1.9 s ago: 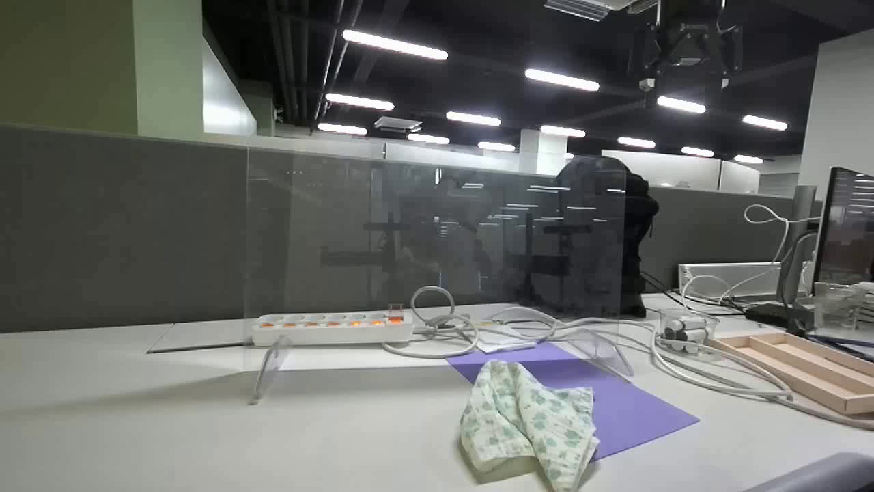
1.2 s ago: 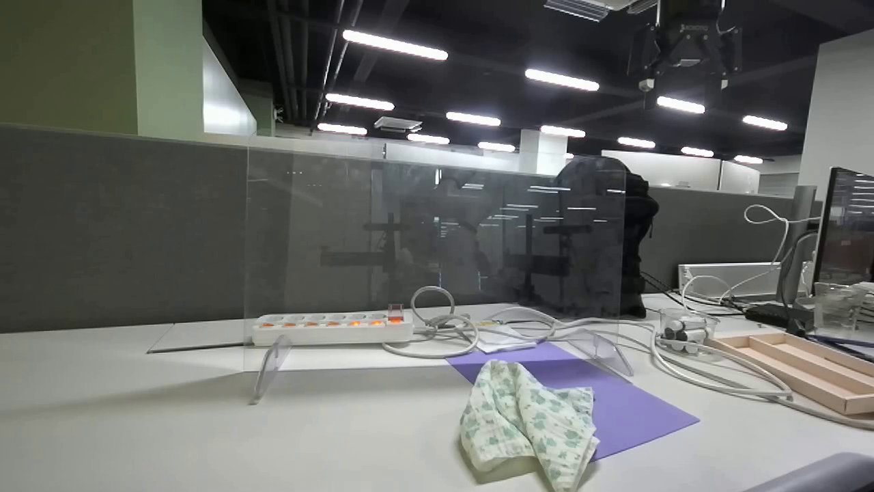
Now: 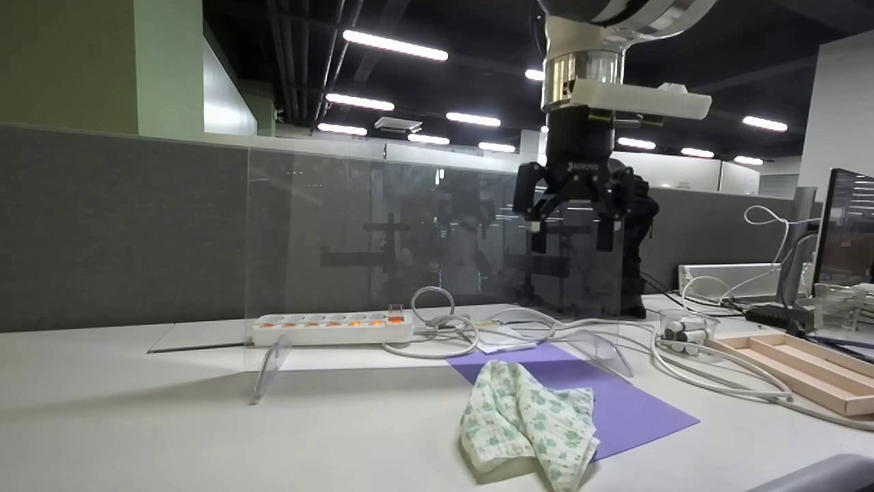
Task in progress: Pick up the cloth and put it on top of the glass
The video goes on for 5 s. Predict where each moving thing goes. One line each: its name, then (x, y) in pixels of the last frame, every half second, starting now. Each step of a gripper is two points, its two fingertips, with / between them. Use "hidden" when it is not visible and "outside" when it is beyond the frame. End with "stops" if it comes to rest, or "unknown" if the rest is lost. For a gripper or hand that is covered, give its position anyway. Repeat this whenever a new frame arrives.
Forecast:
green patterned cloth: (527, 424) (527, 424) (527, 424) (527, 424) (527, 424) (527, 424) (527, 424) (526, 422) (521, 409) (501, 353) (470, 269)
gripper: (601, 249)/(542, 251) (598, 249)/(542, 255) (596, 279)/(542, 292) (582, 345)/(526, 358) (576, 377)/(524, 390) (569, 382)/(520, 398) (550, 389)/(517, 399) (534, 393)/(527, 394) (519, 371)/(518, 371) (502, 295)/(502, 295) (477, 196)/(476, 196)

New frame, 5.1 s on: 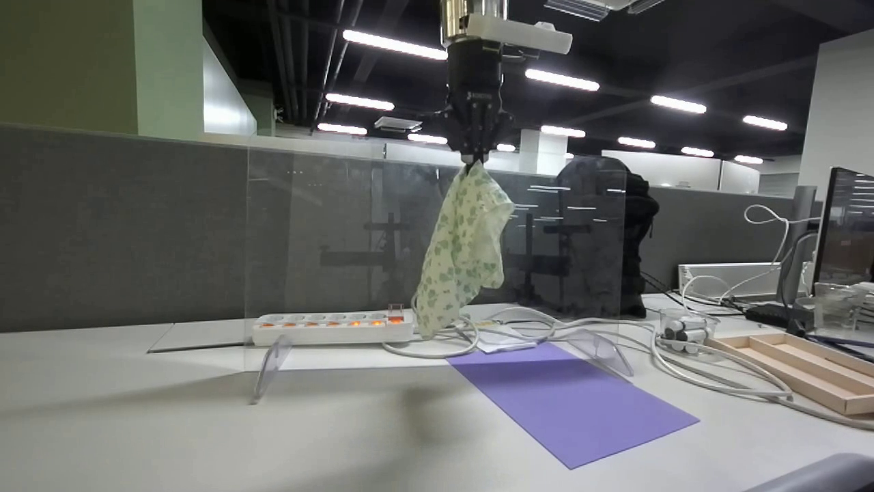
green patterned cloth: (462, 247) (454, 251) (426, 226) (393, 166) (384, 133) (383, 126) (381, 126) (382, 136) (384, 154) (382, 170) (377, 179)
gripper: (474, 181)/(474, 181) (470, 188)/(469, 188) (435, 161)/(435, 161) (399, 94)/(399, 94) (395, 63)/(394, 63) (392, 72)/(392, 72) (388, 73)/(388, 73) (393, 82)/(393, 82) (408, 112)/(408, 112) (418, 123)/(410, 123) (431, 117)/(402, 115)

